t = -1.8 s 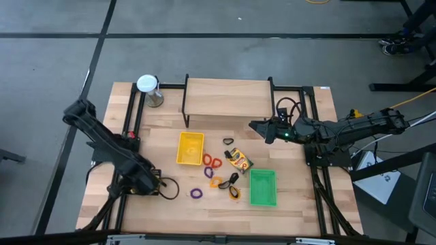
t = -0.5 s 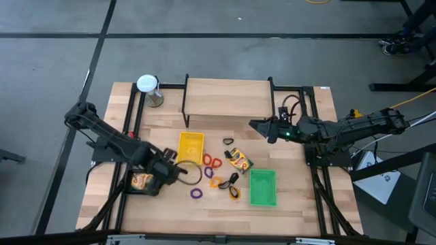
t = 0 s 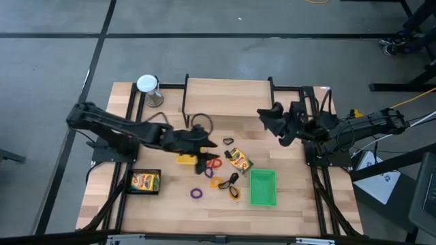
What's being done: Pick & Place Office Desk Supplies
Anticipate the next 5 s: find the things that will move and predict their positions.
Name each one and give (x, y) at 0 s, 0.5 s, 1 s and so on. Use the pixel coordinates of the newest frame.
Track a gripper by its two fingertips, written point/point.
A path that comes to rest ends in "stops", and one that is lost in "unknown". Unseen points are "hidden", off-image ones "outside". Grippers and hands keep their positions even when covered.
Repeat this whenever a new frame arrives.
yellow and green crayon box: (240, 161) (240, 161) (240, 161) (240, 161) (241, 161) (240, 162) (232, 165) (224, 168) (214, 172) (198, 177) (177, 180)
robot's left gripper: (219, 147)/(221, 157) (240, 158)/(241, 167) (243, 161)/(241, 170) (240, 166)/(236, 174) (240, 162)/(237, 169) (241, 162)/(239, 168) (243, 164)/(243, 164) (241, 160)/(241, 160) (228, 158)/(228, 158) (200, 159)/(200, 159) (183, 177)/(183, 177)
robot's right gripper: (259, 117)/(257, 110) (251, 129)/(251, 123) (257, 129)/(255, 124) stops

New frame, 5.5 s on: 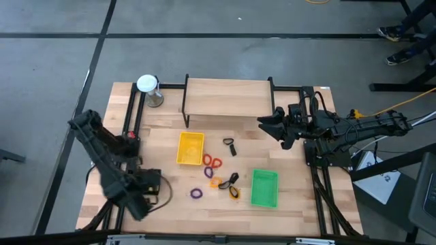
robot's left gripper: (147, 180)/(147, 180) (140, 180)/(140, 180) (145, 178)/(145, 179) (145, 182)/(145, 182) (141, 183)/(141, 186) (139, 185)/(138, 194) (177, 167)/(179, 176) (205, 139)/(209, 147) (196, 142)/(199, 150) (175, 143)/(176, 149) (171, 143)/(172, 149)
robot's right gripper: (258, 125)/(257, 119) (259, 120)/(258, 115) (257, 118)/(257, 114) (255, 119)/(255, 115) (255, 120)/(255, 116) (255, 120)/(255, 116) (245, 131)/(243, 127) (237, 146)/(242, 140) (230, 155)/(237, 150) (230, 147)/(237, 143) (230, 154)/(238, 151)

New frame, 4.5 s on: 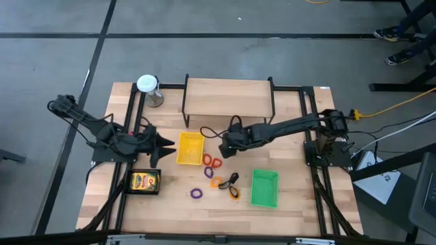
robot's right gripper: (230, 147)/(237, 143) (230, 154)/(238, 151) (228, 155)/(229, 155) (222, 155)/(222, 155) (261, 182)/(261, 182) (263, 193)/(263, 193) (260, 196)/(266, 195) (244, 184)/(255, 184) (228, 149)/(234, 142) (229, 149)/(231, 140) (223, 151)/(225, 142)

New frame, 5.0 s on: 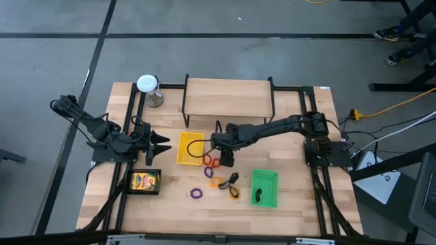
robot's right gripper: (223, 151)/(225, 142) (225, 145)/(228, 137) (226, 151)/(230, 143) (227, 149)/(228, 149) (228, 166)/(228, 166) (252, 194)/(252, 194) (261, 190)/(264, 189) (245, 190)/(256, 188) (230, 181)/(238, 177) (229, 177)/(236, 175) (228, 176)/(233, 175)

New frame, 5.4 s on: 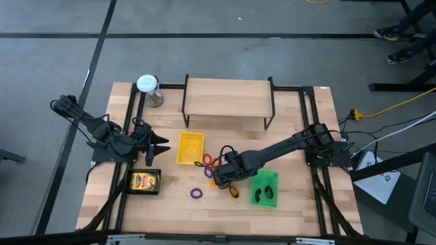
robot's right gripper: (227, 177)/(233, 176) (226, 176)/(231, 175) (224, 170)/(224, 170) (245, 165)/(245, 165) (259, 189)/(259, 189) (256, 192)/(264, 192) (238, 183)/(246, 182) (227, 178)/(232, 171) (224, 185)/(227, 178) (224, 188)/(227, 181) (224, 182)/(224, 182)

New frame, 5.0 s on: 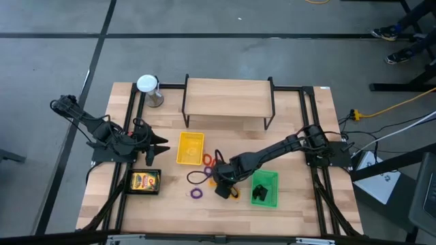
robot's left gripper: (169, 141)/(171, 147) (169, 141)/(171, 147) (169, 141)/(171, 147) (169, 141)/(171, 147) (169, 141)/(171, 147) (169, 141)/(171, 147) (169, 141)/(171, 148) (169, 142)/(171, 148) (169, 142)/(171, 148) (169, 142)/(171, 148) (173, 151)/(173, 158)
robot's right gripper: (224, 182)/(224, 182) (225, 171)/(225, 171) (266, 179)/(266, 179) (265, 193)/(268, 192) (257, 195)/(267, 192) (238, 187)/(245, 183) (229, 191)/(235, 187) (227, 190)/(233, 186) (229, 187)/(230, 187) (226, 181)/(226, 181) (249, 175)/(249, 175)

